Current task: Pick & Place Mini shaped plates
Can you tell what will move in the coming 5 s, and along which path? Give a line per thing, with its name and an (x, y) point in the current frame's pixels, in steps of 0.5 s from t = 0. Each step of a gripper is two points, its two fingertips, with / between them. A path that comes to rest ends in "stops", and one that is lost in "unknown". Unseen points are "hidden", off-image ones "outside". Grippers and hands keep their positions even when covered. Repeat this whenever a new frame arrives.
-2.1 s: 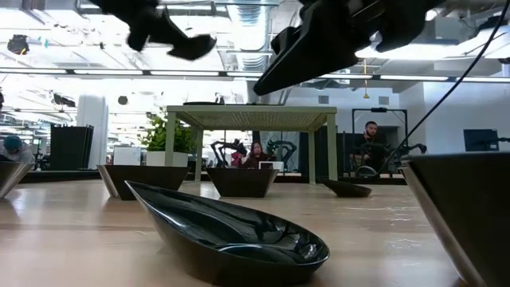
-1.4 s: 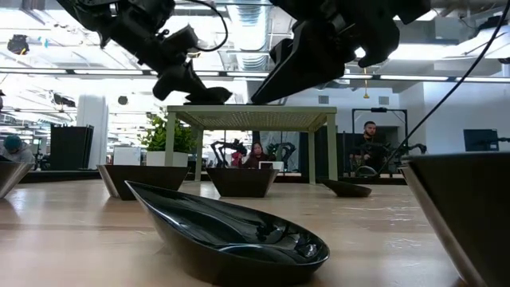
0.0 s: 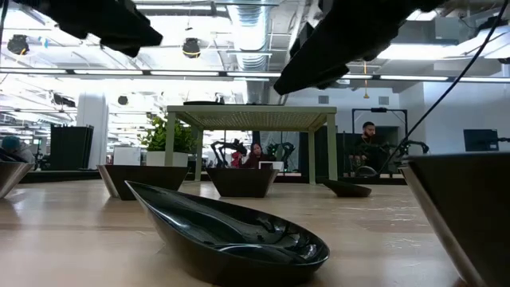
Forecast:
black square bowl: (242, 182) (242, 182) (242, 182) (242, 182) (242, 182) (243, 120) (243, 59) (246, 78) (251, 98) (252, 102) (249, 96)
robot's left gripper: (161, 39)/(152, 33) (179, 53)/(174, 49) (176, 51)/(169, 46) (177, 48)/(171, 42) (179, 45)/(172, 39) (179, 45)/(172, 39) (181, 40)/(174, 34) (182, 37)/(175, 31) (182, 37)/(175, 31) (182, 36)/(176, 29) (178, 32)/(170, 24)
robot's right gripper: (283, 78)/(275, 88) (296, 71)/(287, 84) (280, 80)/(276, 89) (244, 137)/(247, 138) (239, 184)/(243, 180) (240, 176)/(241, 176) (244, 43)/(244, 42) (243, 78)/(243, 78) (250, 99)/(250, 99) (248, 99)/(249, 98) (228, 68)/(225, 66)

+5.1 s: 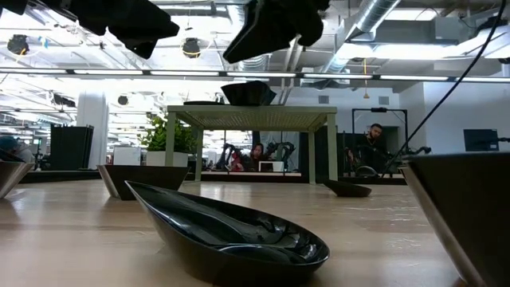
black square bowl: (143, 182) (143, 182) (143, 182) (143, 182) (143, 182) (143, 182) (162, 160) (193, 124) (223, 88) (236, 87) (244, 94)
robot's left gripper: (177, 29)/(169, 21) (180, 21)/(172, 12) (180, 20)/(172, 12) (180, 20)/(172, 12) (180, 20)/(172, 12) (192, 18)/(190, 12) (191, 16)/(188, 11) (191, 16)/(188, 10) (189, 13)/(186, 7) (189, 3)/outside outside
robot's right gripper: (227, 61)/(225, 58) (238, 82)/(237, 80) (246, 96)/(246, 96) (231, 80)/(231, 80) (219, 44)/(217, 46) (138, 126)/(142, 125) (140, 161)/(142, 157) (170, 183)/(170, 183) (238, 105)/(238, 105) (268, 53)/(268, 53) (260, 79)/(260, 79)

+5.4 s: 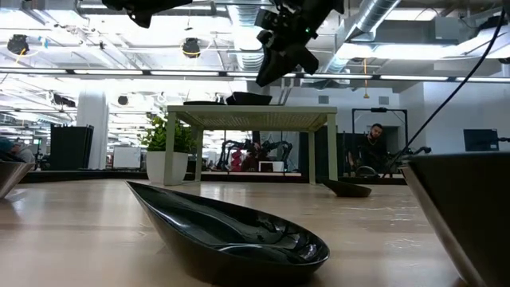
black square bowl: (6, 179) (6, 179) (6, 179) (6, 179) (10, 179) (13, 179) (55, 140) (192, 71) (235, 69) (240, 78) (243, 86)
robot's left gripper: outside (190, 2)/outside (151, 86)/(146, 78) outside outside outside (6, 145)/(6, 145) (204, 54)/(204, 54) (241, 61)/(241, 61) (240, 74)/(241, 74) (244, 74)/(246, 74)
robot's right gripper: (259, 84)/(257, 82) (260, 58)/(256, 57) (281, 53)/(277, 57) (259, 59)/(256, 63) (259, 35)/(254, 39) (257, 35)/(252, 39) (266, 42)/(260, 46) (344, 57)/(337, 60) (351, 81)/(345, 84) (355, 77)/(348, 80) (354, 76)/(347, 80)

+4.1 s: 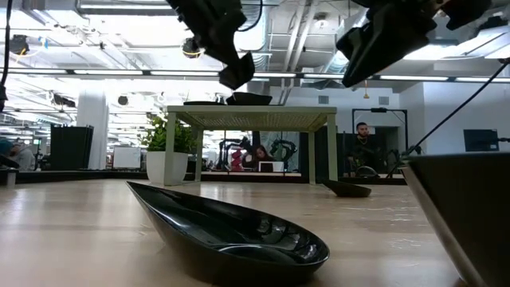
black square bowl: (237, 72) (240, 79) (244, 87) (247, 96) stops
black square bowl: (483, 218) (483, 218) (483, 218) (483, 218) (483, 218) (483, 218) (483, 218) (483, 218) (466, 220) (449, 222) (405, 184)
robot's left gripper: (240, 66)/(240, 66) (243, 72)/(243, 72) (244, 74)/(246, 74) (267, 50)/(269, 46) outside outside (227, 2)/outside stops
robot's right gripper: (351, 80)/(345, 83) (354, 76)/(347, 80) (354, 76)/(347, 80) (354, 76)/(347, 80) (346, 59)/(339, 64) (358, 85)/(351, 94) outside/(480, 77) outside outside outside outside

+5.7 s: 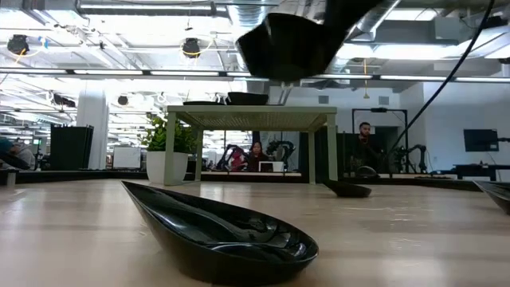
black square bowl: (287, 49) (263, 50) (251, 72) (249, 87) (248, 98) stops
robot's left gripper: outside outside outside outside outside outside outside (183, 44)/(177, 34) (202, 39)/(199, 30) (214, 40)/(211, 32) (215, 36)/(213, 28)
robot's right gripper: (323, 44)/(323, 44) (270, 38)/(270, 38) (260, 74)/(260, 74) (260, 75)/(260, 74) (281, 65)/(279, 65) (362, 31)/(356, 36) outside outside outside outside outside

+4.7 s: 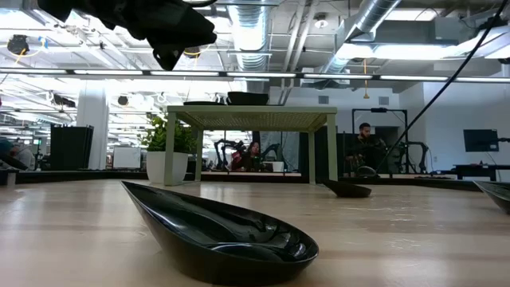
black square bowl: hidden hidden hidden (499, 114) (370, 74) (265, 55) (252, 65) (251, 74) (250, 83) stops
robot's left gripper: (215, 37)/(212, 30) (217, 31)/(214, 23) (218, 28)/(216, 20) (219, 25)/(216, 16) outside outside outside outside outside outside outside
robot's right gripper: outside outside outside outside (361, 18)/(360, 18) (244, 33)/(244, 33) (248, 63)/(248, 63) (245, 72)/(245, 71) (241, 68)/(242, 67) (240, 68)/(242, 67) (247, 75)/(248, 75)

